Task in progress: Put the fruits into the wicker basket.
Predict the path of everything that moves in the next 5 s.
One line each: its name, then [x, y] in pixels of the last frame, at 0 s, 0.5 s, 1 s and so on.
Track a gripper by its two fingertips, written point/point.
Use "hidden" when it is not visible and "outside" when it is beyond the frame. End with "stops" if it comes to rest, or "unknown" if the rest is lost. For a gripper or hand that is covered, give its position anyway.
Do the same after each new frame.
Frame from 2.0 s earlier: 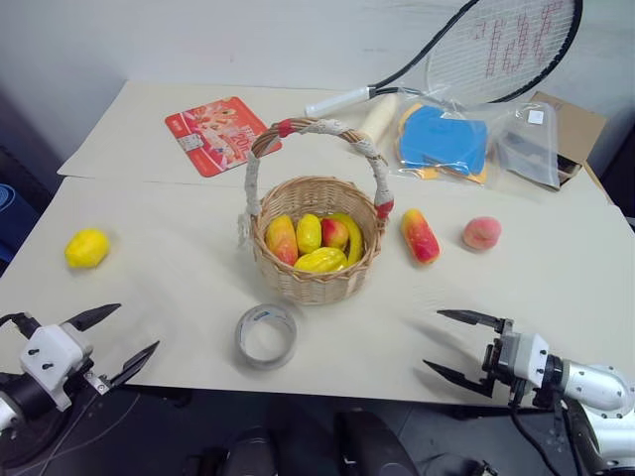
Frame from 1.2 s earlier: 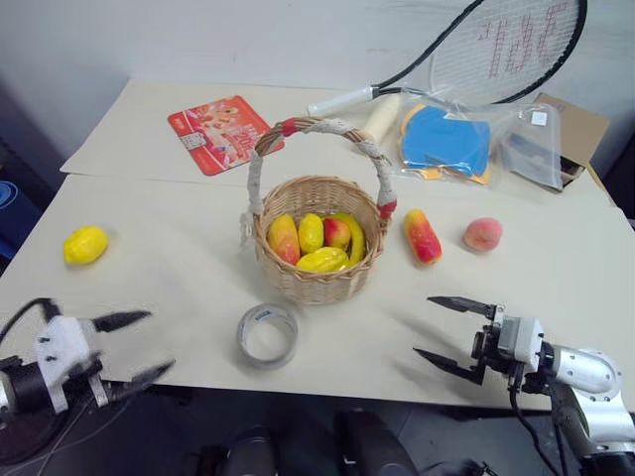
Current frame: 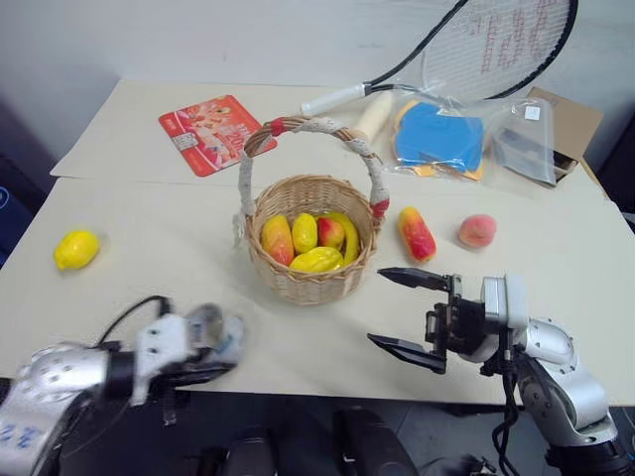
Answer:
grey tape roll: [212, 336] [6, 310] [8, 315] [16, 311] [8, 316] [10, 316] [12, 317] [12, 320] [13, 314] hidden hidden
yellow lemon: [76, 250] [84, 242] [80, 244] [84, 243] [99, 244] [203, 234] [308, 223] [338, 254] [335, 255] [327, 256] [322, 253]
red and yellow mango: [417, 234] [424, 239] [421, 239] [423, 239] [420, 236] [419, 235] [418, 234] [416, 234] [414, 236] [406, 231] [402, 225]
pink peach: [477, 231] [484, 238] [481, 237] [484, 237] [480, 233] [479, 232] [477, 231] [475, 230] [472, 233] hidden [463, 218]
wicker basket: [312, 225] [320, 227] [317, 227] [318, 226] [314, 224] [314, 224] [314, 223] [313, 224] [312, 227] [300, 227] [294, 225]
left gripper: [224, 347]/[237, 365] [32, 295]/[33, 344] [33, 298]/[18, 344] outside [108, 235]/[130, 249] [212, 220]/[231, 248] [316, 205]/[333, 248] [323, 190]/[339, 241] [198, 186]/[217, 241] [215, 181]/[225, 234] [228, 188]/[236, 245]
right gripper: [377, 271]/[366, 335] [358, 242]/[347, 315] [371, 229]/[352, 295] [381, 205]/[356, 265] [381, 210]/[352, 268] [409, 228]/[378, 279] [437, 246]/[403, 291] [486, 250]/[440, 286] [531, 316]/[486, 339] [446, 232]/[413, 252] [413, 217]/[392, 234]

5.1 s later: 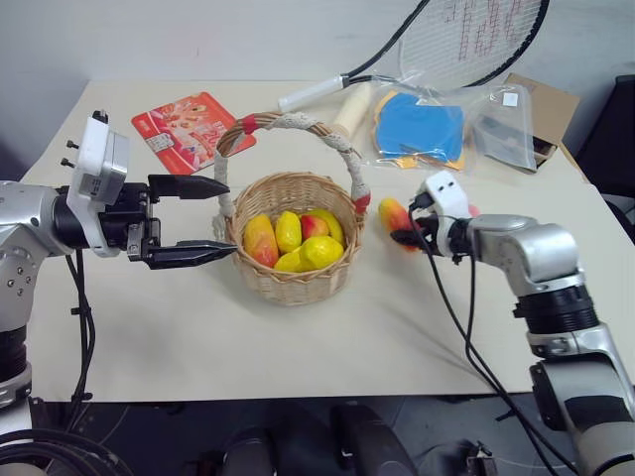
grey tape roll: hidden [1, 342] [2, 337] [4, 329] [5, 327] hidden hidden hidden hidden hidden hidden
yellow lemon: [321, 253] [316, 252] [320, 249] [330, 254] [323, 254] [311, 256] [308, 256] [304, 257] [304, 256] [300, 256] [308, 260]
red and yellow mango: [401, 224] [376, 259] [296, 201] [285, 225] [279, 227] [266, 229] [262, 230] [258, 230] [258, 231] [253, 232] [268, 232]
pink peach: [463, 218] [453, 219] hidden [468, 224] [460, 222] [450, 217] [449, 216] [368, 226] [290, 217] [270, 206] [291, 207]
wicker basket: [294, 224] [287, 224] [292, 219] [303, 223] [296, 225] [283, 227] [279, 227] [274, 226] [274, 225] [269, 227] [286, 231]
left gripper: [230, 189]/[238, 248] [213, 186]/[223, 245] [209, 183]/[220, 242] [213, 181]/[225, 241] [240, 156]/[251, 221] [244, 155]/[257, 217] [230, 181]/[243, 238] [190, 207]/[208, 257] [181, 231]/[204, 278] [183, 246]/[211, 291] [185, 247]/[216, 290]
right gripper: [409, 217]/[390, 234] [387, 245]/[375, 279] [324, 196]/[306, 232] [426, 251]/[409, 297] [527, 242]/[487, 266] [486, 185]/[448, 203] [445, 197]/[421, 214] [353, 204]/[344, 235] [291, 194]/[281, 244] [331, 177]/[320, 228] [356, 186]/[351, 216]

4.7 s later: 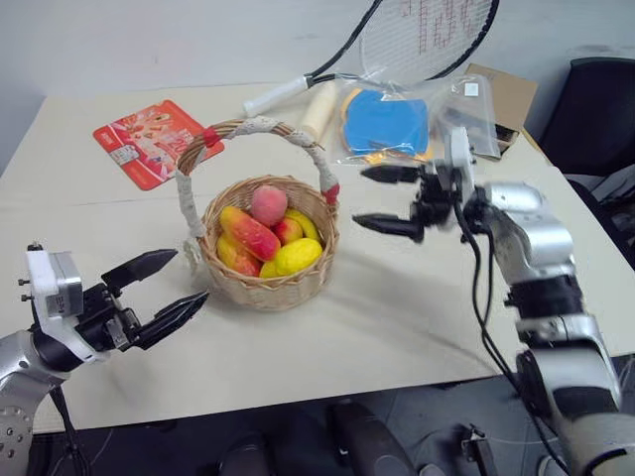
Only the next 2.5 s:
yellow lemon: [298, 257] [315, 262] [392, 233] [457, 210] [466, 210] [470, 214]
red and yellow mango: [250, 233] [280, 232] [388, 202] [476, 186] [487, 190] [491, 193]
pink peach: [268, 205] [306, 209] [426, 197] [515, 197] [524, 205] [528, 209]
wicker basket: [265, 228] [300, 232] [411, 211] [492, 199] [500, 203] [505, 207]
left gripper: [179, 251]/[209, 293] [190, 245]/[221, 289] [237, 222]/[259, 272] [279, 216]/[291, 270] [251, 250]/[268, 298] [200, 297]/[229, 336]
right gripper: [360, 173]/[351, 218] [353, 195]/[351, 215] [450, 192]/[445, 201] [542, 196]/[520, 207] [497, 245]/[474, 274] [388, 286]/[376, 333]

